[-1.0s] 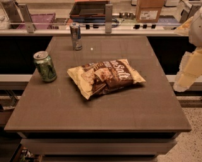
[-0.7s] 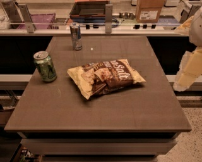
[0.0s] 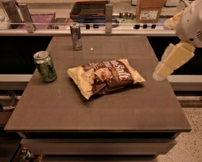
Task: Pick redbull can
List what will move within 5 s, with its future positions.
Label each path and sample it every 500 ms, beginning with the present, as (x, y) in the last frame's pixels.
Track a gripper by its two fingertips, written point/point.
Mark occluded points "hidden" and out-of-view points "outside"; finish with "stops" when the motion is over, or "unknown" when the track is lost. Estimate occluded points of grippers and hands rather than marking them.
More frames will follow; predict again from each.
robot gripper: (157, 78)/(165, 24) (140, 68)/(154, 22) (123, 59)/(143, 20) (109, 52)/(133, 18) (102, 48)/(125, 18) (94, 44)/(116, 18) (85, 41)/(108, 18) (77, 40)/(100, 19) (71, 40)/(93, 22) (65, 38)/(87, 22) (64, 38)/(85, 23)

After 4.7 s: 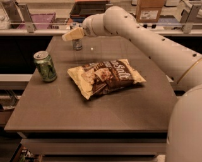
slim silver-blue Red Bull can: (76, 36) (76, 36) (76, 36) (76, 36) (74, 37) (73, 37) (73, 36) (72, 36) (71, 31) (71, 23) (69, 12)
robot gripper: (64, 38)/(85, 22) (63, 38)/(85, 23) (63, 39)/(85, 25) (63, 38)/(82, 26) (66, 36)/(76, 28) (67, 34)/(71, 30) (66, 34)/(71, 29) (66, 33)/(70, 29) (65, 28)/(70, 24) (64, 19)/(68, 15) (61, 6)/(66, 3)

